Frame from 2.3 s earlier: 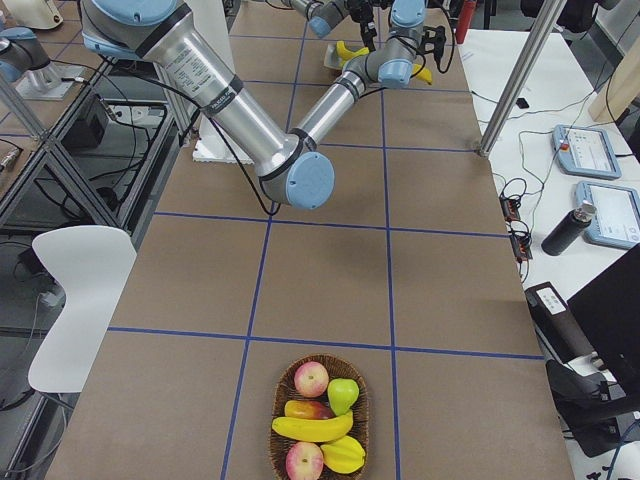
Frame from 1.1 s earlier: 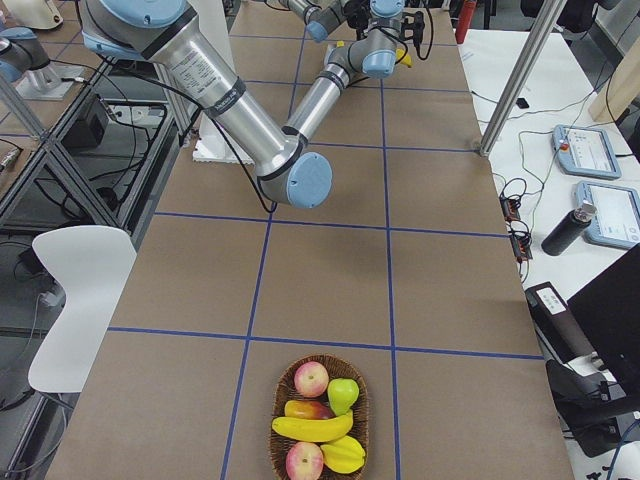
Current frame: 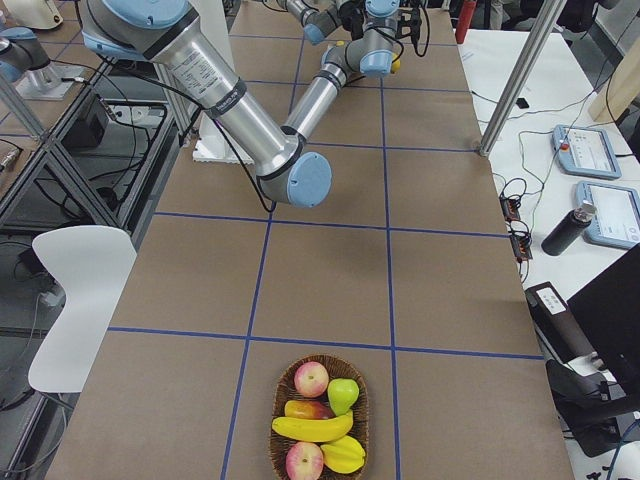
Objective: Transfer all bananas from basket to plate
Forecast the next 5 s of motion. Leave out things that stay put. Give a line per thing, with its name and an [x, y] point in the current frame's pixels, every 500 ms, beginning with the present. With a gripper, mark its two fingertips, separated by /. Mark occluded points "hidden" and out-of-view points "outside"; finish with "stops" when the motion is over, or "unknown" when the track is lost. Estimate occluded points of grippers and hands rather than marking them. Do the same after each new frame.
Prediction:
yellow banana: [380, 60] [372, 55] [363, 50] [355, 45] [352, 37] [353, 40] [353, 46] [350, 48] [348, 50] [344, 53] [340, 56]
robot's left gripper: [364, 61]/[363, 55] [360, 66]/[360, 61] [351, 61]/[349, 59] [342, 51]/[337, 51] [342, 39]/[335, 41] [345, 39]/[338, 42] [344, 48]/[337, 51] [340, 50]/[333, 52] [339, 51]/[333, 53] [340, 52]/[333, 54] [344, 49]/[327, 54]
robot's right gripper: [385, 45]/[385, 56] [391, 37]/[392, 64] [405, 78]/[407, 105] [415, 112]/[419, 139] [417, 154]/[426, 178] [417, 163]/[426, 188] [416, 167]/[425, 192] stops

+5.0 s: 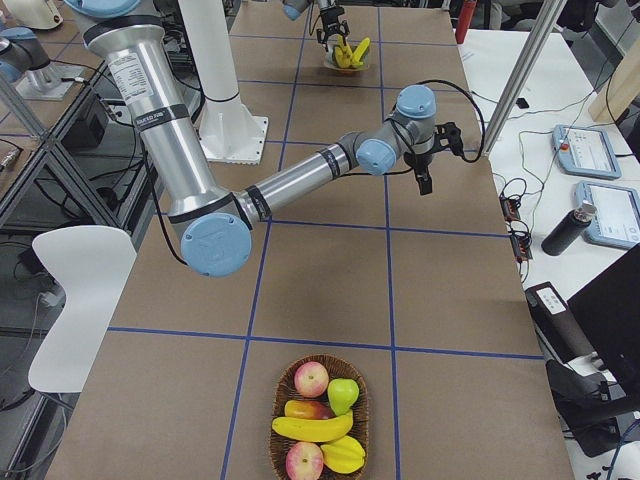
robot's left gripper: [344, 49]/[328, 54] [339, 48]/[323, 50] [344, 45]/[332, 45] [347, 41]/[337, 42] stops
robot's right gripper: [416, 168]/[424, 193] [414, 173]/[422, 200] [396, 215]/[405, 244] [355, 295]/[368, 328] [324, 372]/[337, 411] [317, 407]/[328, 448] [323, 412]/[331, 443] [325, 416]/[330, 435] [323, 406]/[334, 445] [326, 411]/[333, 435] [340, 413]/[342, 416]

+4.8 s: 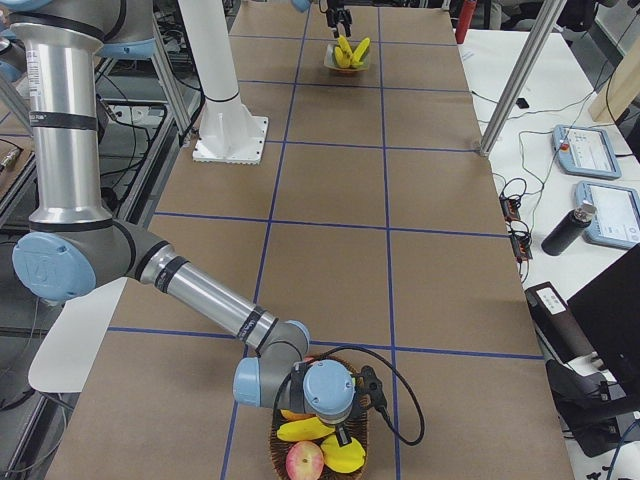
yellow banana: [314, 427] [315, 427] [316, 427] [316, 427] [316, 427] [314, 428] [312, 428] [312, 428] [317, 424] [329, 421] [360, 400]
robot's right gripper: [334, 411]/[339, 424] [348, 411]/[348, 411] [356, 398]/[362, 409] [349, 390]/[369, 414] [341, 400]/[359, 419] [336, 407]/[354, 426] [334, 405]/[351, 424] [332, 409]/[346, 425] [340, 406]/[352, 420] [349, 405]/[362, 419] [379, 385]/[393, 400]

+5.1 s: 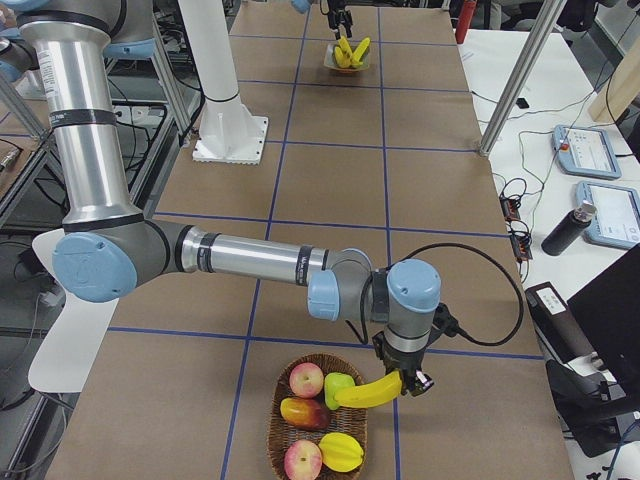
yellow banana: [369, 393] [394, 301] [407, 202] [409, 128] [396, 94] [383, 77] [370, 60] [363, 51] hidden hidden hidden
robot's left gripper: [349, 40]/[339, 41] [349, 40]/[339, 42] [353, 42]/[344, 41] [362, 42]/[354, 36] [367, 44]/[359, 35] [364, 50]/[354, 40] [354, 59]/[344, 49] [347, 63]/[337, 53] [342, 63]/[337, 58] [339, 62]/[335, 57] [344, 45]/[341, 43]
robot's right gripper: [390, 376]/[404, 391] [434, 294]/[444, 308] [431, 186]/[435, 197] [414, 122]/[417, 134] [393, 88]/[396, 99] [371, 67]/[376, 79] [366, 52]/[371, 64] [365, 49]/[370, 61] [365, 48]/[370, 62] [371, 45]/[379, 70] [392, 80]/[398, 105]

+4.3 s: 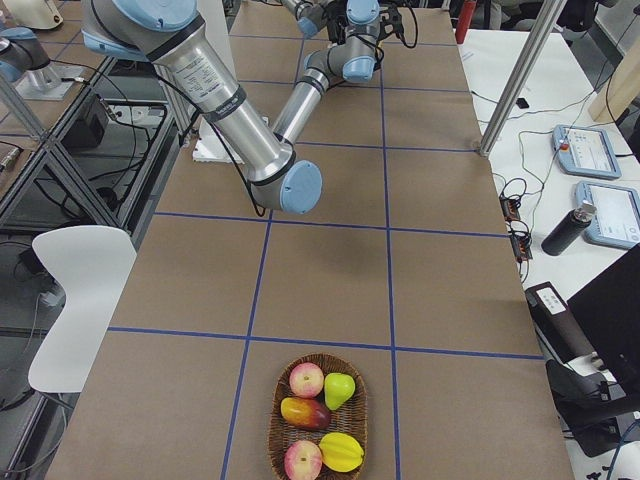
yellow banana: hidden hidden hidden [349, 36] [339, 38] [339, 46] [338, 53] [338, 59] stops
robot's left gripper: [341, 63]/[337, 58] [340, 55]/[336, 52] [346, 40]/[341, 39] [340, 40]/[334, 39] [331, 40]/[324, 40] [333, 48]/[326, 48] [339, 55]/[331, 56] [345, 52]/[329, 54] [362, 28]/[349, 30] [369, 4]/[364, 8] outside/[361, 1]
robot's right gripper: [366, 43]/[374, 65] [382, 60]/[389, 86] [396, 104]/[404, 128] [402, 151]/[414, 173] [406, 166]/[419, 188] [410, 185]/[424, 207] [416, 198]/[432, 221] [417, 201]/[434, 224] [416, 207]/[431, 232] [407, 235]/[419, 263] [392, 261]/[403, 291]

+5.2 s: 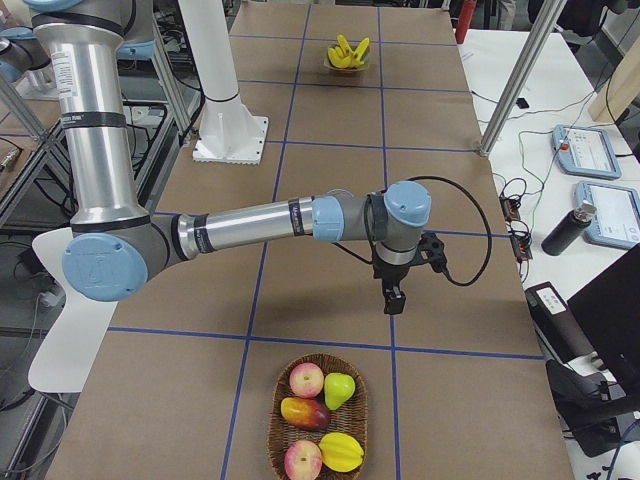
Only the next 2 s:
robot's right gripper: [379, 278]/[389, 310] [355, 304]/[362, 339] [350, 314]/[354, 350] stops

